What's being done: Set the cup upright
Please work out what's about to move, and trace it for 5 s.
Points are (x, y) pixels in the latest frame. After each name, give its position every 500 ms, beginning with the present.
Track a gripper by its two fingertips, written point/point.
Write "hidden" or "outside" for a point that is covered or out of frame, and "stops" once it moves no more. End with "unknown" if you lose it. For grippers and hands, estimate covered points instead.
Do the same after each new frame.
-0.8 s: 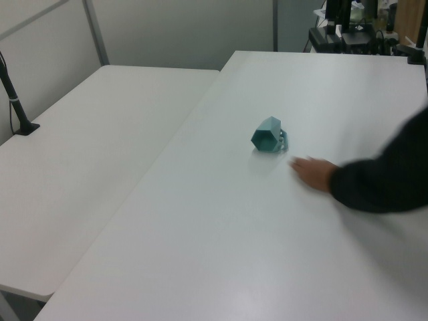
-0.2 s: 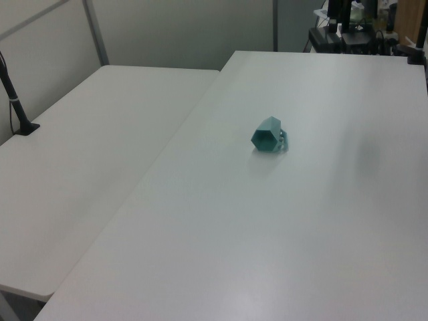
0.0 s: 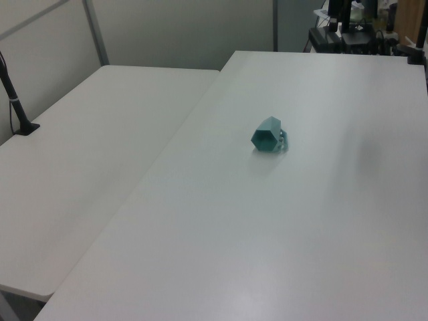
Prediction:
gripper: (340, 21)/(333, 30) (322, 29)/(313, 39) (296, 58)/(290, 80) (289, 73)/(279, 100) (273, 91)/(262, 119) (266, 119)/(259, 148) (266, 121)/(261, 149) (267, 119)/(262, 145) (269, 119)/(265, 139) (268, 121)/(267, 125) (268, 121)/(267, 125)

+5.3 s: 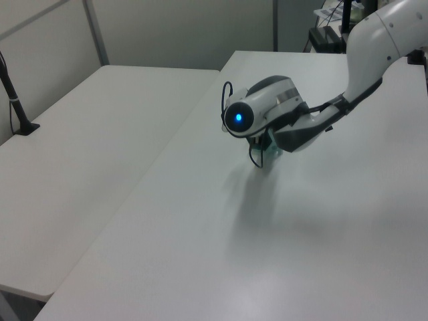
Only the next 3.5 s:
teal faceted cup: (266, 140) (264, 127) (273, 121) (291, 107) (293, 129) (291, 140) stops
gripper: (266, 122)/(265, 126) (265, 114)/(264, 115) (271, 112)/(271, 113) (295, 96)/(294, 97) (298, 122)/(297, 123) (297, 132)/(297, 133) (302, 131)/(295, 136) (305, 102)/(288, 112)

